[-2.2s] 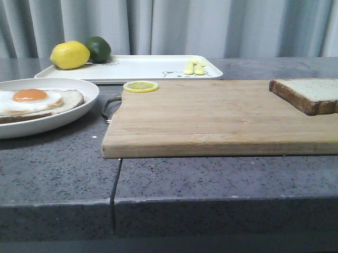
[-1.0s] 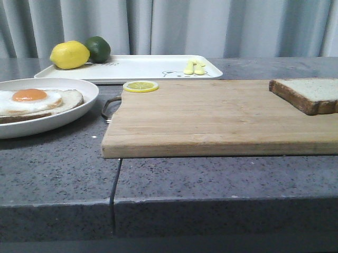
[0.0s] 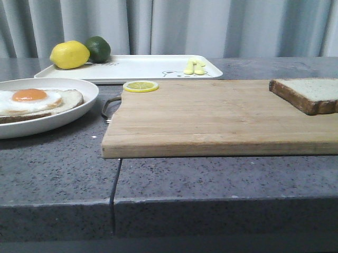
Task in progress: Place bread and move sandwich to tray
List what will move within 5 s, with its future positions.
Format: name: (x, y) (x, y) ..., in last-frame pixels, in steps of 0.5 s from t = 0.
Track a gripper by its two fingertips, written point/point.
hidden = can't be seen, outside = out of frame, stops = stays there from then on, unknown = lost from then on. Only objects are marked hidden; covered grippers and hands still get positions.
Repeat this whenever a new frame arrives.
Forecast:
plain bread slice: (314, 95) (313, 95) (312, 94) (311, 88) (309, 78) (298, 13) hidden (94, 9) (61, 31) (40, 54) (40, 67)
robot's right gripper: outside outside outside outside outside outside outside outside (113, 12)/(117, 17) (75, 49)/(79, 54) (76, 72)/(80, 76)

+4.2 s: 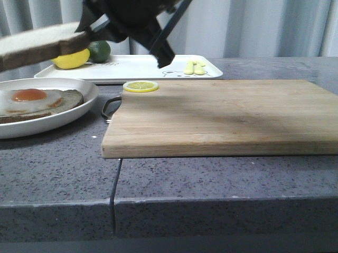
plain bread slice: (39, 46) (40, 59) (41, 72) (42, 84) stops
robot's right gripper: (90, 26)/(93, 31) (76, 60)/(80, 65) (74, 71)/(80, 78) (71, 64)/(92, 85) outside outside outside outside outside stops

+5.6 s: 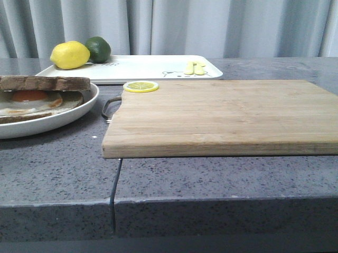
plain bread slice: (42, 84) (42, 84) (42, 84) (42, 84) (41, 84) (40, 84) (44, 84) (48, 82) (53, 68) (64, 36) (74, 4)
round white plate: (31, 108) (31, 108) (31, 108) (31, 108) (30, 108) (29, 108) (33, 108) (37, 107) (41, 93) (52, 58) (63, 24)
fried egg: (29, 101) (29, 101) (29, 101) (29, 101) (27, 101) (26, 101) (30, 101) (34, 100) (39, 85) (51, 51) (63, 17)
bread slice with egg topping: (33, 108) (33, 108) (33, 108) (33, 108) (32, 108) (31, 108) (35, 109) (39, 108) (43, 94) (53, 59) (63, 25)

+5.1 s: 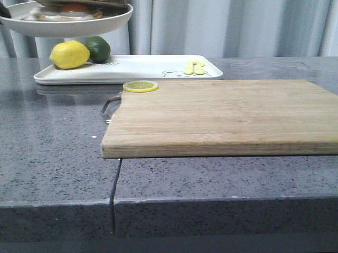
plain bread slice: (81, 2) (117, 10) (133, 28) (133, 37) (134, 47) (135, 52) stops
round white plate: (66, 19) (109, 29) (127, 46) (128, 54) (129, 62) (129, 66) stops
fried egg: (69, 13) (112, 23) (129, 41) (130, 49) (131, 57) (132, 62) stops
bread slice with egg topping: (68, 21) (110, 30) (128, 46) (129, 54) (130, 61) (130, 66) stops
robot's left gripper: (4, 18)/(5, 17) (67, 27)/(68, 27) (90, 45)/(91, 45) (92, 65)/(93, 65) (93, 66)/(93, 65) (90, 66)/(98, 57) (86, 55)/(95, 46) (54, 10)/(67, 2) outside outside outside

